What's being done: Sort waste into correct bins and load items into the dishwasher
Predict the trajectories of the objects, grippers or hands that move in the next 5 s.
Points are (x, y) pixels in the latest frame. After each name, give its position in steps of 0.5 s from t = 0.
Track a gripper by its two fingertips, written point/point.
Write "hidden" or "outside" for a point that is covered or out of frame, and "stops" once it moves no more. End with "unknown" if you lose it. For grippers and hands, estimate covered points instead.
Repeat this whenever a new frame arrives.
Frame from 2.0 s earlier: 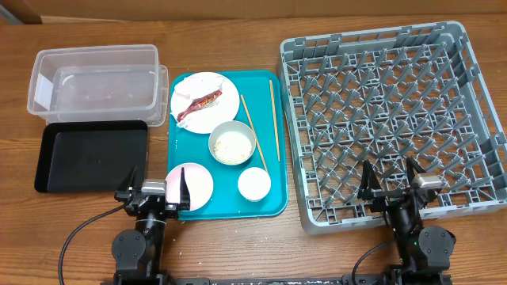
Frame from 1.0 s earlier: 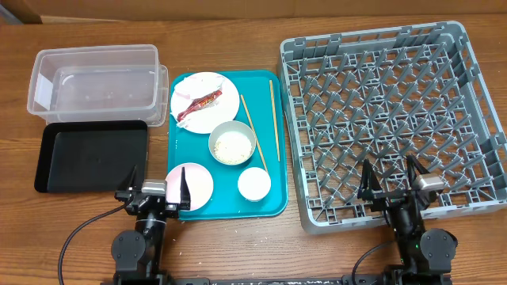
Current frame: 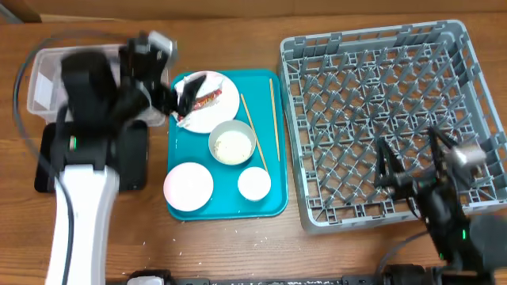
red snack wrapper: (199, 105) (199, 105) (199, 105) (204, 109) (170, 95) (136, 82) (131, 80) (141, 84) hidden (141, 84) (141, 84)
crumpled white napkin: (198, 100) (198, 100) (198, 100) (201, 105) (165, 96) (129, 88) (111, 85) (107, 86) stops
large pale pink plate: (204, 102) (204, 102) (204, 102) (204, 102) (204, 102) (204, 102) (204, 102) (204, 102) (204, 102) (200, 95) (197, 90)
robot's left gripper: (163, 49)/(203, 75) (185, 59)/(211, 81) (182, 74)/(207, 95) (200, 97)/(214, 111) (202, 76)/(202, 76) (118, 56)/(119, 56) (109, 81)/(141, 74) (128, 59)/(169, 59) (222, 104)/(250, 110) (249, 139)/(263, 142) (255, 141)/(255, 141)
robot's right gripper: (378, 137)/(427, 125) (343, 127)/(376, 118) (337, 128)/(368, 121) stops

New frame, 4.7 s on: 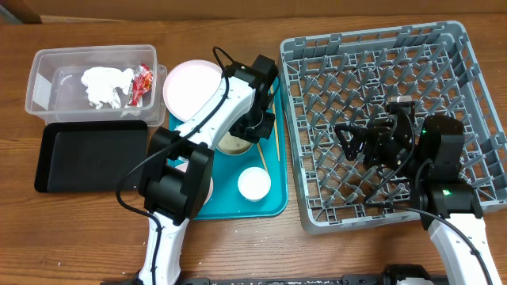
grey bowl: (234, 135) (235, 132) (160, 118) (129, 135) (99, 138) (87, 133) (112, 121) (207, 101) (238, 133) (241, 141) (242, 139)
white rice: (234, 140) (234, 137) (159, 124) (125, 146) (104, 167) (100, 168) stops
wooden chopstick: (254, 134) (254, 134) (254, 134) (254, 134) (254, 134) (254, 134) (254, 134) (254, 134) (259, 134) (263, 133) (265, 131)
robot's left gripper: (255, 141)/(256, 141) (257, 134)/(257, 134) (185, 107)/(185, 107) (142, 130)/(142, 130) (87, 136)/(87, 136) (80, 132)/(80, 132) (104, 120)/(104, 120) (221, 93)/(221, 93) (246, 147)/(256, 154) (233, 145)/(256, 157) (246, 178)/(252, 180)

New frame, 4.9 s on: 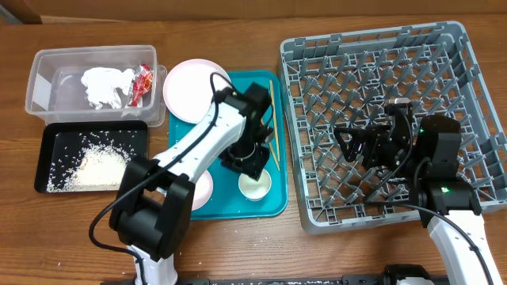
white cup: (254, 184) (269, 159) (264, 120) (266, 120) (264, 121) (293, 127) (318, 146) (330, 176) (330, 189) (326, 200) (324, 204)
robot's left gripper: (242, 172)/(259, 178) (259, 157)/(259, 157) (255, 120)/(255, 120) (259, 121)/(259, 121) (258, 121)/(260, 121) (223, 103)/(231, 105) (190, 101)/(204, 101) (189, 102)/(202, 102) (190, 102)/(204, 102) (189, 102)/(205, 102) (132, 66)/(176, 65)
robot's right gripper: (335, 131)/(366, 126) (334, 130)/(362, 128) (291, 125)/(306, 103) (267, 137)/(270, 111) (268, 133)/(270, 113) (300, 114)/(308, 109) (316, 143)/(340, 143) (335, 184)/(362, 185) (328, 193)/(356, 194) (308, 168)/(343, 170) (250, 139)/(273, 142)

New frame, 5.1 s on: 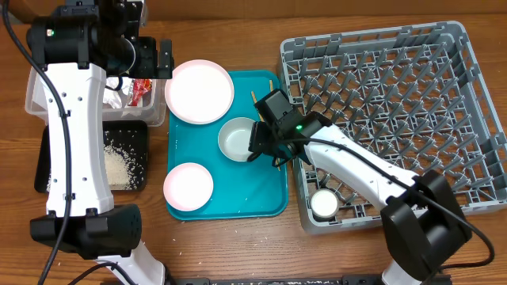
grey bowl: (242, 139) (239, 142) (246, 104) (296, 51) (324, 35) (319, 43) (305, 56) (302, 65) (301, 70) stops
small pink bowl: (189, 187) (189, 187) (189, 187) (189, 187) (189, 187) (189, 187) (189, 187) (189, 187) (189, 187) (189, 186) (225, 159)
robot's right gripper: (253, 142)/(273, 146) (261, 150)/(263, 150) (277, 108)/(278, 108) (354, 35)/(355, 35) (339, 40)/(339, 40) (330, 46)/(330, 46) (294, 59)/(311, 51) (255, 85)/(285, 77) (201, 175)/(220, 170) (211, 176)/(216, 175) (229, 173)/(229, 173)

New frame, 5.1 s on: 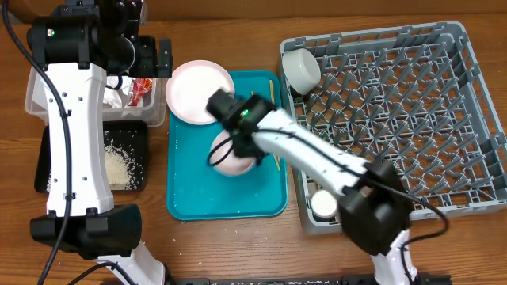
small pink bowl: (234, 152) (327, 74) (336, 84) (334, 94) (335, 96) (334, 100) (335, 99) (337, 94) (330, 97) stops
robot's right gripper: (257, 149)/(257, 149) (360, 74)/(360, 74) (355, 80)/(355, 80) (347, 87)/(347, 87) (349, 90)/(350, 90) (345, 95)/(345, 95) (346, 95)/(346, 95) (347, 86)/(347, 86) (342, 93)/(342, 93) (341, 83)/(341, 83) (340, 83)/(340, 83)

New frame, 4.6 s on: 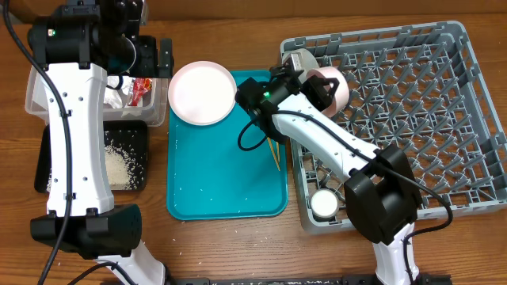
large pale pink plate: (202, 93) (202, 93) (202, 93) (202, 93) (202, 93) (202, 93) (203, 95) (205, 109) (215, 116) (269, 91) (370, 39)
small pink bowl: (327, 90) (330, 95) (327, 102) (317, 118) hidden hidden (312, 127) stops
robot's right gripper: (338, 83)/(339, 83) (340, 85)/(340, 85) (337, 92)/(337, 92) (306, 121)/(318, 96) (276, 94)/(308, 76) (216, 97)/(238, 94) (223, 114)/(234, 116) (234, 126)/(240, 127) (241, 127)/(241, 127) (297, 74)/(297, 74) (393, 41)/(393, 41)

